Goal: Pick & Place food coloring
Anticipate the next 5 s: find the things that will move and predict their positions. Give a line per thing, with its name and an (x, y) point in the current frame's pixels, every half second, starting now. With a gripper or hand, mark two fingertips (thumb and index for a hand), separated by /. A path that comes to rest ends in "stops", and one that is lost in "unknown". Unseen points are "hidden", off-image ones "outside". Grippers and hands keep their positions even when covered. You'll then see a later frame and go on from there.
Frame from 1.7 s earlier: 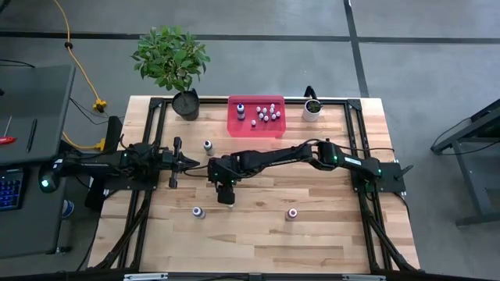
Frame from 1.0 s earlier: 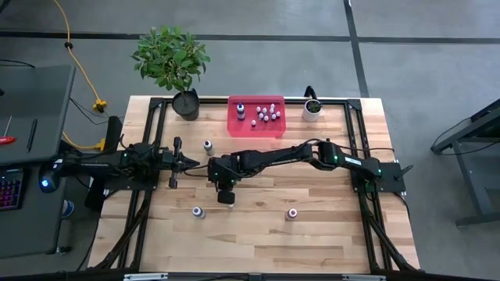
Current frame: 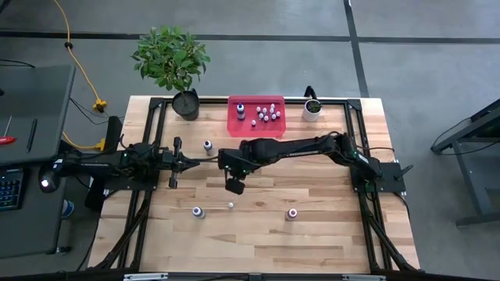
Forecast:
right gripper: (234, 172)/(239, 173) (255, 158)/(259, 160) (258, 138)/(261, 141) (254, 121)/(258, 125) (253, 117)/(257, 120) (252, 116)/(256, 119) (252, 116)/(256, 119) (251, 114)/(257, 119) (253, 113)/(260, 118) (253, 127)/(261, 131) (252, 160)/(262, 160)

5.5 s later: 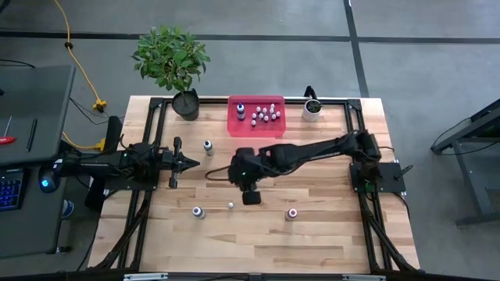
right gripper: (241, 183)/(251, 181) (231, 205)/(241, 202) (227, 207)/(237, 205) (227, 207)/(236, 205) (227, 207)/(234, 206) (228, 206)/(233, 205) (229, 203)/(234, 203) (236, 181)/(241, 182) (245, 175)/(249, 176) (262, 163)/(267, 164) (270, 151)/(275, 153)

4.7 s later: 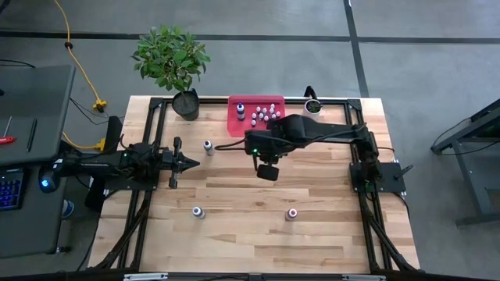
right gripper: (269, 158)/(273, 159) (271, 146)/(276, 149) (272, 134)/(276, 137) (267, 122)/(271, 125) (268, 119)/(271, 122) (269, 117)/(272, 120) (270, 118)/(273, 121) (270, 117)/(273, 121) (269, 119)/(273, 122) (268, 118)/(274, 123) (268, 114)/(275, 119)
human hand: outside outside outside outside (265, 279)/(271, 275) (273, 279)/(277, 272) (276, 279)/(281, 272) stops

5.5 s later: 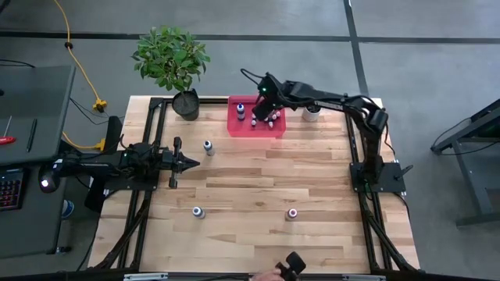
right gripper: (269, 109)/(276, 116) (264, 117)/(273, 122) (248, 133)/(261, 137) (232, 139)/(246, 141) (216, 145)/(230, 146) (205, 148)/(220, 149) (203, 146)/(218, 148) (204, 147)/(216, 148) (205, 147)/(214, 148) (210, 144)/(219, 146) (221, 130)/(229, 133)

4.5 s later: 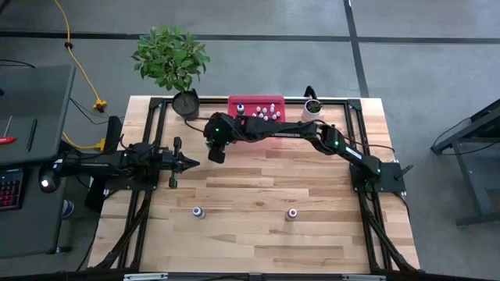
right gripper: (210, 144)/(219, 146) (221, 130)/(229, 133) (236, 117)/(243, 122) (237, 117)/(243, 122) (236, 117)/(242, 123) (235, 117)/(241, 123) (234, 117)/(241, 123) (233, 116)/(245, 126) (234, 115)/(246, 123) (238, 116)/(252, 122) (258, 136)/(272, 139)

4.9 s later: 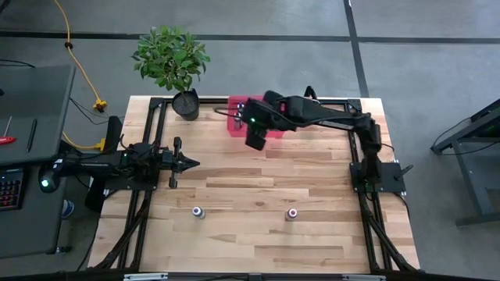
right gripper: (253, 130)/(267, 133) (276, 162)/(290, 164) (298, 195)/(313, 194) (293, 213)/(307, 209) (288, 217)/(302, 213) (286, 217)/(301, 214) (285, 216)/(299, 214) (285, 216)/(298, 214) stops

